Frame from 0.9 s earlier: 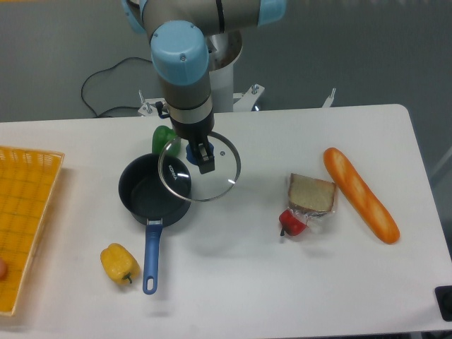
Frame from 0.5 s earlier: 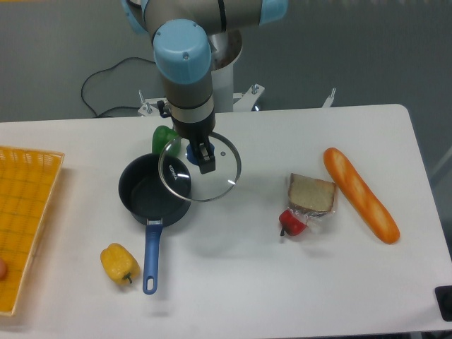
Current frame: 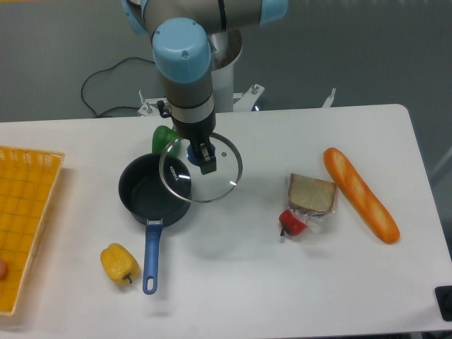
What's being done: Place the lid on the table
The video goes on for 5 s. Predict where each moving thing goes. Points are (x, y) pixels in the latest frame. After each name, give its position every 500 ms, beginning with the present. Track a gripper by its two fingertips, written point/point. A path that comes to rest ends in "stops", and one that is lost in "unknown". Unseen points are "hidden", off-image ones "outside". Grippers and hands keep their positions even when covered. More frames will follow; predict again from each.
glass lid with blue knob: (201, 167) (204, 177) (211, 192) (225, 212) (229, 228) (230, 238) (228, 241) (226, 242) (224, 243) (223, 244) (221, 245)
gripper: (205, 168)/(197, 148) (207, 174)/(199, 153) (216, 198)/(207, 177) (231, 215)/(222, 194) (236, 232)/(224, 213) (237, 242)/(224, 224) (236, 244)/(223, 226) (234, 246)/(221, 228) (232, 247)/(219, 229) (230, 248)/(217, 229) (228, 248)/(215, 229)

